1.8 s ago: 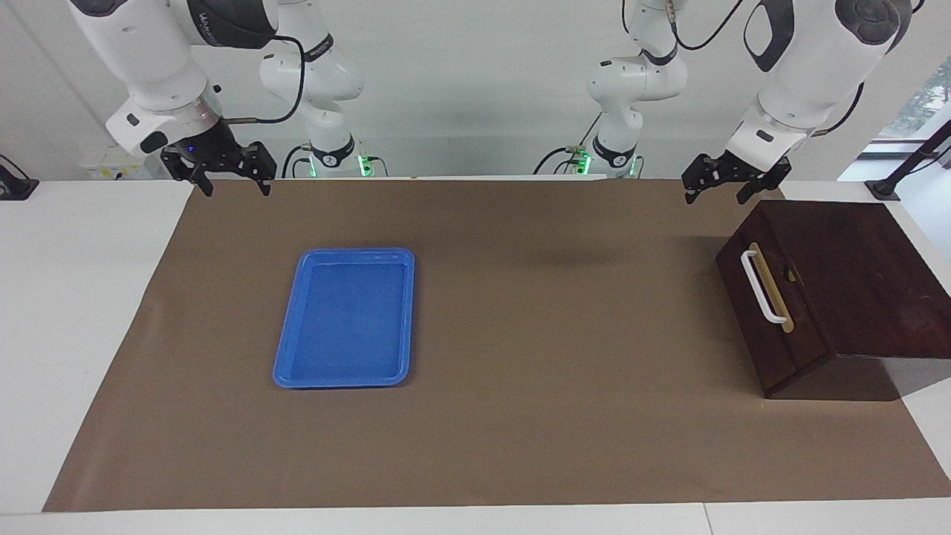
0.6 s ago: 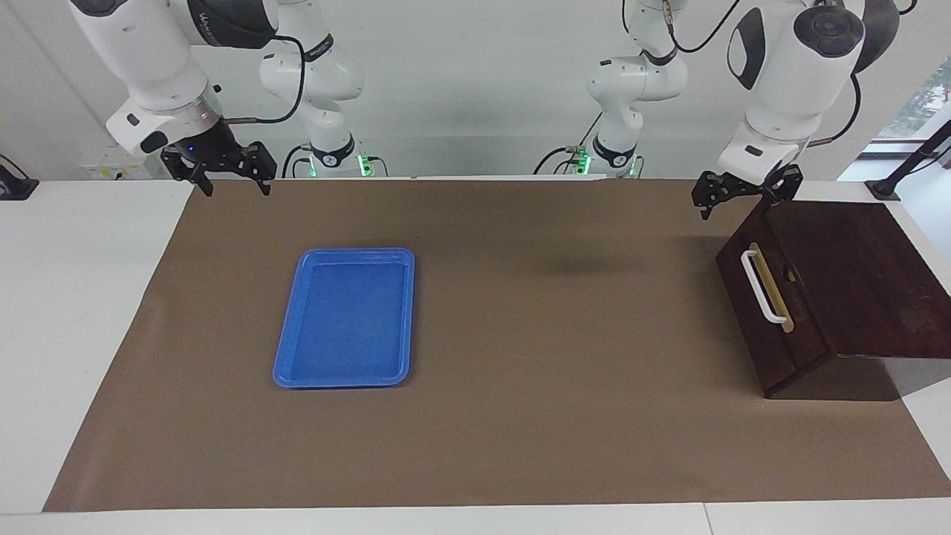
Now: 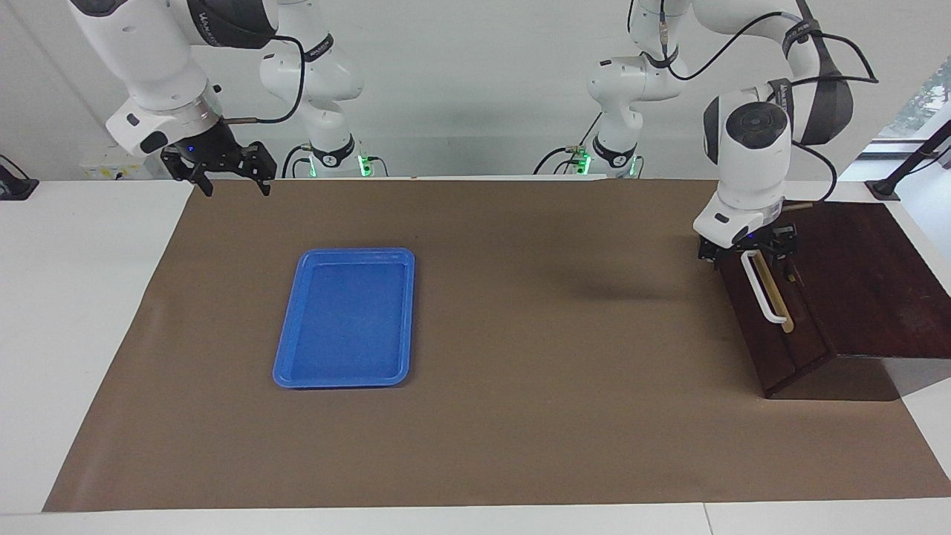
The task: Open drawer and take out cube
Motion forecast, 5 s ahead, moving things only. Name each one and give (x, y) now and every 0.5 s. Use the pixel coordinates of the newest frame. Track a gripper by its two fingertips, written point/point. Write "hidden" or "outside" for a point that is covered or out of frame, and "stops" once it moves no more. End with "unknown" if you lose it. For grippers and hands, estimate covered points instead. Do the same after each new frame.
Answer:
wooden drawer with white handle: (811, 291) (811, 291) (811, 291) (801, 291) (778, 291) (756, 291) stops
yellow cube: hidden hidden hidden (777, 279) (760, 279) (738, 279) stops
robot's left gripper: (719, 267)/(772, 264) (727, 289)/(778, 287) (716, 290)/(765, 290) (706, 291)/(754, 292) (671, 291)/(718, 293) (648, 287)/(694, 289) (641, 278)/(688, 279) (657, 256)/(707, 251) (715, 259)/(746, 233) (759, 269)/(762, 232) (759, 286)/(753, 247)

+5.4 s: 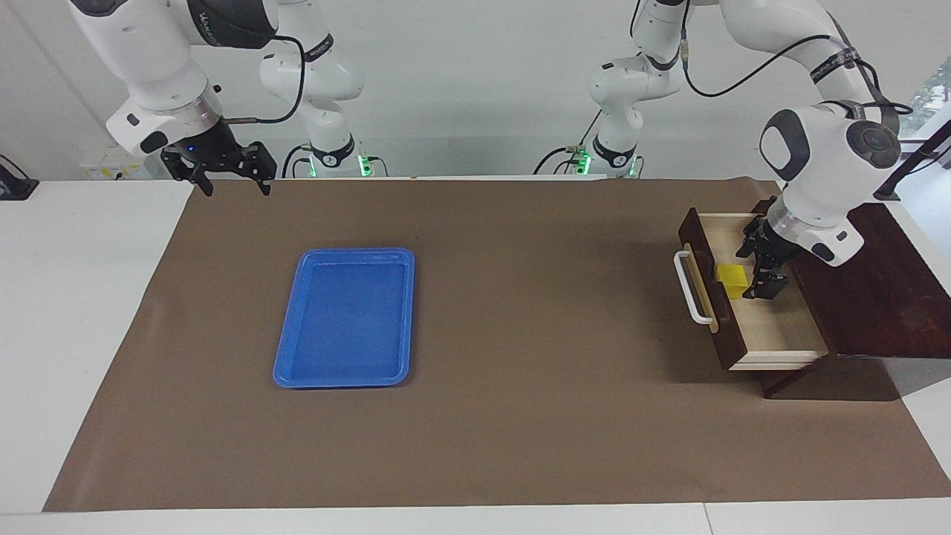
yellow cube: (731, 279) (731, 279) (737, 274) (733, 259) (647, 263) (611, 263) (584, 264) stops
robot's left gripper: (750, 295)/(742, 258) (745, 297)/(738, 260) (741, 292)/(736, 271) (766, 266)/(758, 243) (659, 273)/(651, 249) (604, 273)/(598, 249) (600, 276)/(594, 252) stops
robot's right gripper: (212, 192)/(265, 191) (212, 192)/(265, 191) (212, 192)/(265, 191) (213, 192)/(266, 191) (240, 200)/(288, 200) (341, 208)/(369, 226) (443, 234)/(456, 264) (509, 249)/(517, 284) (540, 256)/(546, 294) (558, 248)/(567, 285) (558, 248)/(568, 285)

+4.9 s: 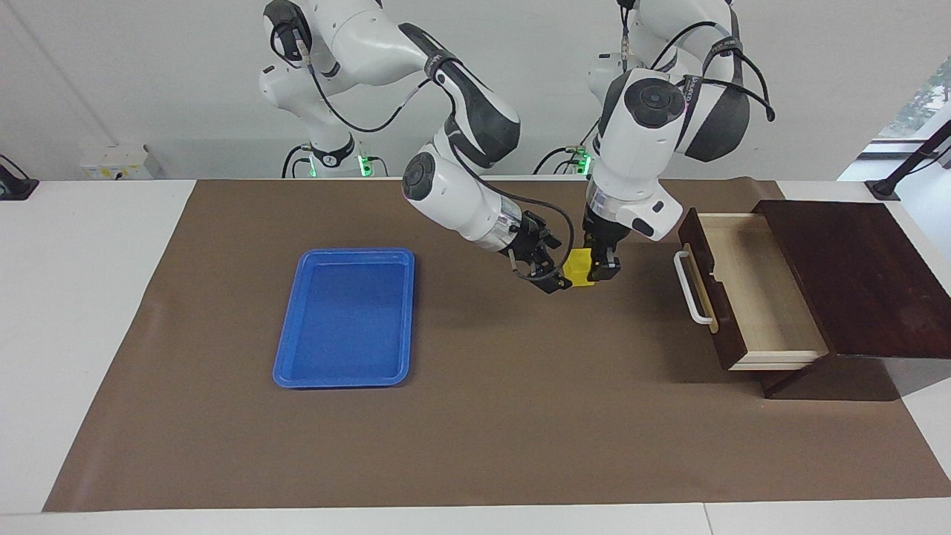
wooden drawer with white handle: (749, 291) (749, 291) (749, 291) (749, 291) (749, 291) (749, 291) (749, 291) (749, 291) (750, 291) (763, 290) (806, 291)
yellow cube: (580, 266) (580, 266) (580, 264) (578, 263) (576, 263) (577, 265) (563, 272) (493, 303) (385, 337) (335, 337) (317, 335)
robot's left gripper: (594, 279)/(588, 256) (593, 279)/(588, 256) (594, 275)/(588, 252) (594, 276)/(588, 252) (590, 276)/(585, 253) (589, 277)/(584, 254) (599, 284)/(593, 245) (658, 289)/(652, 251) (691, 286)/(686, 249) (708, 286)/(706, 249) (761, 286)/(760, 249)
robot's right gripper: (558, 248)/(568, 285) (561, 246)/(571, 284) (568, 242)/(579, 278) (571, 244)/(581, 278) (572, 257)/(577, 279) (571, 258)/(577, 280) (570, 257)/(576, 279) (486, 301)/(485, 327) (386, 331)/(382, 357) (333, 328)/(329, 352) (317, 326)/(316, 348)

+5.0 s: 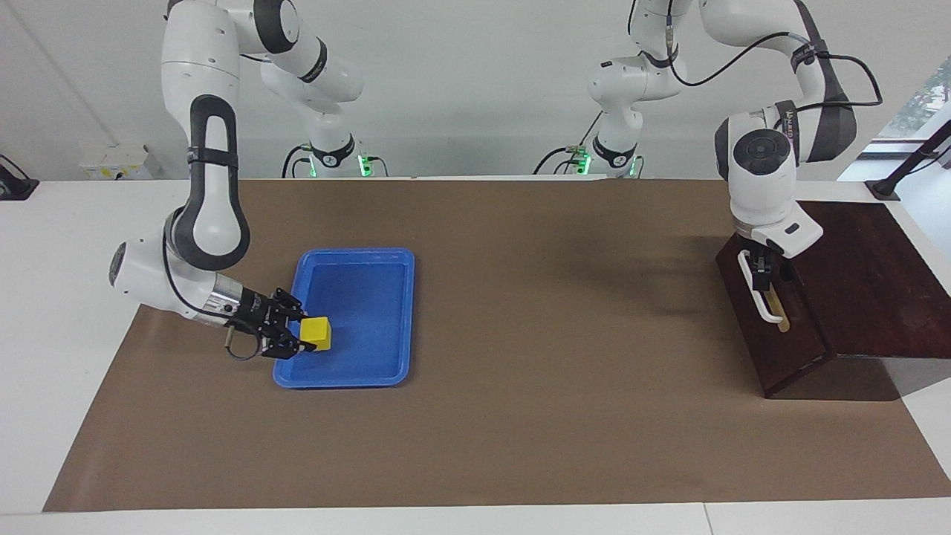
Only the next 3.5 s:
robot's left gripper: (764, 286)/(763, 249) (767, 287)/(766, 249) (717, 287)/(722, 250) (688, 238)/(715, 209) (707, 206)/(749, 189) (714, 201)/(760, 190) (695, 201)/(743, 193) (688, 191)/(737, 190)
robot's right gripper: (316, 327)/(314, 349) (312, 333)/(309, 355) (313, 332)/(310, 354) (311, 322)/(306, 359) (286, 283)/(289, 318) (231, 237)/(268, 249) (201, 181)/(255, 180) (213, 189)/(264, 188)

